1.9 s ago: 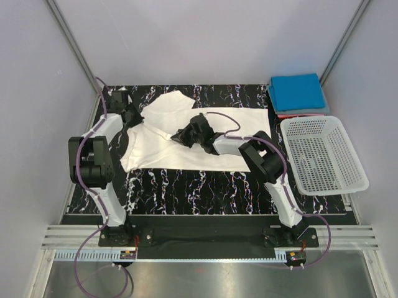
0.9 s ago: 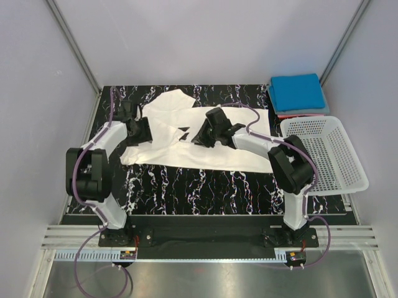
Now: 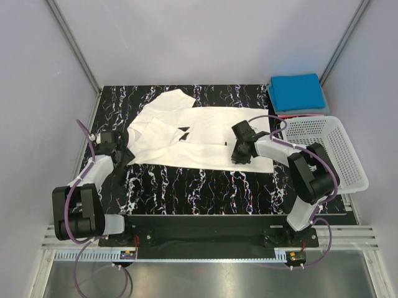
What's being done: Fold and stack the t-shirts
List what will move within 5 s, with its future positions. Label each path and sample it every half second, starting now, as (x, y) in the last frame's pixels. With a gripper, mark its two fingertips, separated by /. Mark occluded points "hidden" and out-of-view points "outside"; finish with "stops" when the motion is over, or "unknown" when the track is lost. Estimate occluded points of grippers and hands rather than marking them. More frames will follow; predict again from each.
white t-shirt: (195, 135) (196, 135) (197, 136) (198, 136) (198, 136) (199, 136) (199, 137) (195, 139) (192, 142) stops
robot's left gripper: (120, 167)/(130, 159) (121, 161)/(125, 158) (116, 163)/(125, 157) (116, 164)/(125, 158) (117, 165)/(127, 159) (116, 167)/(128, 160) (118, 161)/(125, 155) (124, 160)/(124, 160) (113, 165)/(113, 165) (100, 169)/(112, 162) (125, 160)/(139, 154)
robot's right gripper: (234, 162)/(235, 162) (244, 162)/(245, 162) (246, 164)/(247, 165) (247, 165)/(248, 165) (248, 166)/(249, 166) (249, 166)/(249, 166) (249, 166)/(249, 166) (250, 166)/(250, 167) (250, 172)/(250, 172) (249, 177)/(251, 177) (245, 142)/(250, 144)

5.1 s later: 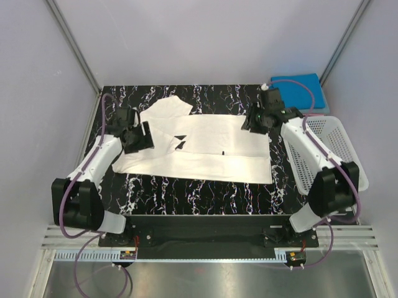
robot's left gripper: (138, 150)/(152, 146) (142, 124)/(155, 120) (126, 132)/(138, 127) (116, 137)/(130, 131) (123, 124)/(137, 119) (124, 120)/(135, 116) (131, 119)/(136, 117) (132, 117)/(135, 116) stops
robot's right gripper: (243, 129)/(250, 131) (242, 113)/(251, 114) (243, 113)/(252, 114) (243, 115)/(252, 116) (247, 113)/(255, 113) (250, 110)/(257, 111) (250, 116)/(257, 117) (253, 114)/(257, 115) (254, 114)/(254, 114) (256, 114)/(256, 114) (258, 111)/(258, 111)

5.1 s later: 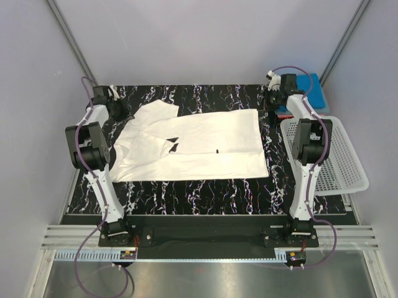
white t-shirt: (185, 144) (185, 145) (185, 146) (185, 147) (185, 147) (185, 146) (186, 146) (189, 147) (190, 149) (189, 152) (188, 154)
robot's left gripper: (133, 117)/(133, 117) (129, 116)/(129, 116) (128, 120)/(128, 120) (130, 124)/(130, 124) (130, 122)/(130, 122) (130, 119)/(130, 119) (127, 119)/(127, 119) (126, 120)/(126, 120) (128, 130)/(128, 130) (127, 135)/(127, 135) (124, 146)/(129, 142)
robot's right gripper: (258, 110)/(258, 110) (261, 113)/(261, 113) (265, 115)/(265, 115) (254, 107)/(260, 108) (251, 114)/(257, 114) (254, 115)/(254, 115) (259, 114)/(259, 114) (264, 112)/(264, 112) (263, 117)/(263, 117) (266, 126)/(266, 126) (264, 139)/(266, 139)

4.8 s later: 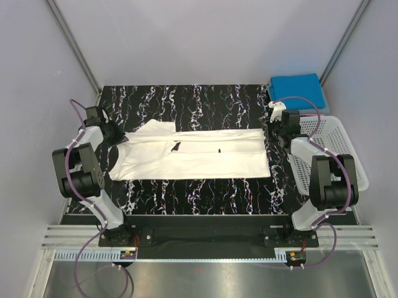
robot's left gripper: (127, 139)/(127, 139) (122, 146)/(130, 140) (131, 130)/(140, 125) (143, 123)/(152, 120) (153, 121)/(153, 121) (150, 117)/(150, 117) (146, 130)/(146, 130) (145, 153)/(145, 153) (143, 163)/(143, 163) (138, 158)/(147, 156) (141, 141)/(149, 139)
robot's right gripper: (265, 134)/(265, 134) (261, 132)/(266, 132) (249, 129)/(253, 130) (245, 128)/(249, 129) (245, 126)/(249, 127) (250, 131)/(254, 132) (252, 137)/(256, 138) (254, 146)/(256, 147) (257, 147)/(259, 147) (257, 141)/(260, 141) (255, 138)/(258, 139)

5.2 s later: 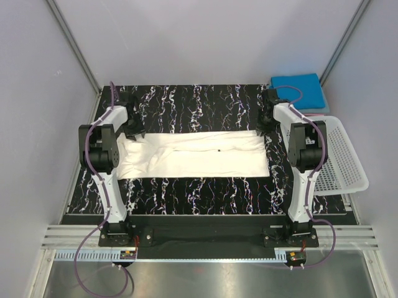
robot's left gripper: (135, 139)/(142, 137) (134, 134)/(143, 130) (136, 144)/(147, 142) (132, 151)/(142, 149) (130, 150)/(141, 148) (133, 142)/(144, 139) (136, 137)/(147, 134) (138, 132)/(148, 129) (140, 141)/(152, 139) (136, 158)/(145, 155) (140, 155)/(148, 153)
robot's right gripper: (259, 135)/(261, 135) (259, 128)/(263, 128) (261, 140)/(265, 141) (263, 144)/(263, 144) (266, 144)/(266, 144) (264, 141)/(267, 142) (255, 130)/(257, 130) (260, 130)/(263, 130) (247, 118)/(251, 119) (193, 133)/(195, 133) (171, 136)/(174, 135)

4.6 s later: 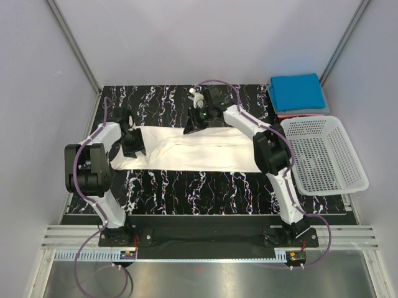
robot's left gripper: (137, 157)/(145, 154) (141, 155)/(147, 153) (141, 157)/(148, 155) (142, 157)/(146, 156) (140, 158)/(145, 156) (135, 159)/(140, 157) (130, 157)/(135, 155) (126, 153)/(133, 150) (141, 156)/(148, 154) (137, 161)/(144, 158) (134, 158)/(145, 154)
robot's right gripper: (184, 134)/(187, 133) (170, 138)/(173, 137) (167, 141)/(170, 140) (165, 141)/(168, 141) (165, 141)/(165, 141) (170, 143)/(170, 143) (172, 140)/(172, 140) (173, 139)/(176, 139) (171, 131)/(171, 131) (174, 147)/(174, 147) (177, 143)/(177, 143)

